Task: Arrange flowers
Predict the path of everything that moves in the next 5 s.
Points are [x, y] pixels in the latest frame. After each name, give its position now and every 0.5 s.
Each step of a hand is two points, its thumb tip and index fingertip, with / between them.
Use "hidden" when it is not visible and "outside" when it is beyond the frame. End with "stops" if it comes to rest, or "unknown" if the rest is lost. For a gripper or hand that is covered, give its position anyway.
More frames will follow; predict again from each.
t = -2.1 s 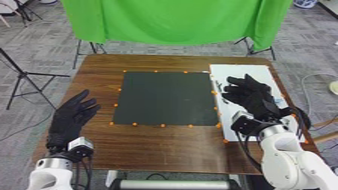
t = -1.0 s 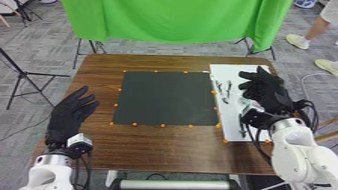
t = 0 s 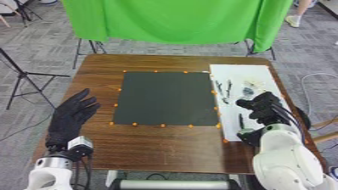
left black-gloved robot hand: [88, 90]/[96, 99] [87, 91]/[94, 100] [87, 90]/[94, 99] [86, 90]/[94, 99] [86, 90]/[94, 99] [86, 90]/[94, 99] [86, 89]/[94, 98] [86, 89]/[94, 98] [86, 89]/[93, 98] [84, 89]/[91, 98] [79, 88]/[87, 97]
right black-gloved robot hand: [237, 102]/[252, 101] [237, 117]/[252, 112] [238, 125]/[248, 119] [237, 125]/[246, 120] [237, 126]/[244, 120] [237, 126]/[243, 121] [239, 124]/[244, 119] [239, 124]/[245, 118] [239, 123]/[245, 118] [229, 112]/[236, 107] [202, 92]/[209, 85]

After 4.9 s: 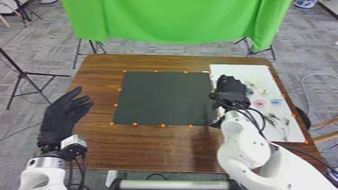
left black-gloved robot hand: [80, 88]/[88, 98] [74, 86]/[82, 96] [83, 75]/[91, 85] [85, 68]/[93, 79] [84, 65]/[93, 76] [83, 63]/[92, 75] [75, 75]/[84, 86] [66, 90]/[74, 100] [66, 99]/[75, 109] [71, 98]/[80, 108] [74, 99]/[83, 108]
right black-gloved robot hand: [210, 96]/[217, 89] [171, 77]/[176, 69] [137, 88]/[143, 81] [133, 104]/[138, 98] [132, 108]/[137, 102] [132, 110]/[137, 103] [127, 103]/[136, 96] [121, 96]/[135, 86] [189, 83]/[204, 77] [251, 102]/[267, 99] [272, 118]/[289, 112]

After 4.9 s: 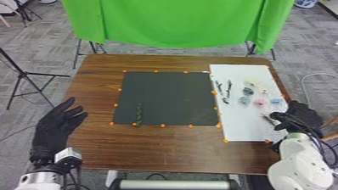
branched sprig with small buds: [278, 125] [278, 125] [278, 125] [283, 122] [277, 120] [244, 102] [212, 84] [178, 80] [165, 100] [159, 109] [158, 111]
left black-gloved robot hand: [73, 99]/[82, 108] [74, 99]/[83, 108] [76, 99]/[84, 109] [78, 99]/[87, 109] [78, 99]/[87, 109] [78, 97]/[86, 107] [77, 95]/[86, 105] [78, 92]/[86, 102] [81, 91]/[89, 100] stops
right black-gloved robot hand: [270, 116]/[288, 109] [277, 129]/[292, 123] [276, 131]/[287, 126] [278, 128]/[286, 122] [273, 126]/[281, 120] [240, 108]/[248, 102] [208, 89]/[215, 84] [178, 85]/[184, 78] [166, 102]/[171, 96] [161, 108]/[166, 101] [158, 109]/[164, 102]

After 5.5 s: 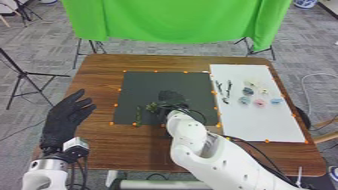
forked dark green sprig: [224, 91] [224, 91] hidden hidden hidden [224, 91] [224, 91] [225, 91] [226, 91] [225, 85] [218, 76]
right black-gloved robot hand: [157, 109]/[162, 102] [165, 86]/[177, 77] [204, 92]/[214, 85] [208, 92]/[218, 86] [215, 91]/[225, 86] [218, 92]/[228, 88] [219, 93]/[227, 89] [221, 92]/[228, 87] [223, 92]/[229, 87] [225, 86]/[232, 82] [221, 76]/[227, 72]

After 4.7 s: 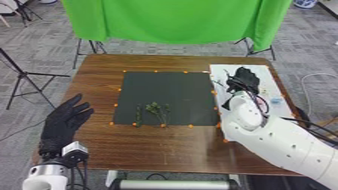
forked dark green sprig: [225, 82] [214, 71] [191, 91] [182, 110] stops
right black-gloved robot hand: [227, 82]/[233, 78] [217, 72]/[223, 68] [197, 93]/[202, 88] [190, 109]/[194, 104] [189, 113]/[193, 107] [188, 114]/[192, 108] [193, 100]/[203, 94] [223, 94]/[234, 89] [237, 97]/[246, 91] [234, 104]/[242, 98] [233, 102]/[240, 97]

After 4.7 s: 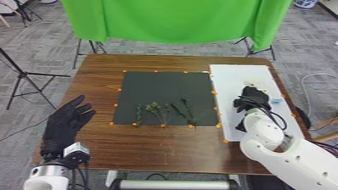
pale teal flower: hidden hidden [200, 75] [145, 81] [133, 101] [132, 107] [134, 109] [134, 110] [133, 110] [133, 112] [128, 117]
left black-gloved robot hand: [83, 97]/[91, 106] [80, 96]/[88, 106] [68, 98]/[77, 108] [66, 96]/[74, 106] [70, 96]/[78, 105] [73, 95]/[82, 104] [76, 94]/[84, 103] [79, 93]/[86, 103] [79, 93]/[87, 103] [80, 93]/[88, 103] [77, 95]/[85, 104]
right black-gloved robot hand: [234, 103]/[242, 98] [232, 100]/[239, 96] [195, 73]/[203, 71] [140, 80]/[147, 77] [129, 99]/[135, 96] [128, 105]/[134, 101] [130, 107]/[135, 102] [130, 108]/[136, 103] [129, 108]/[135, 103] stops

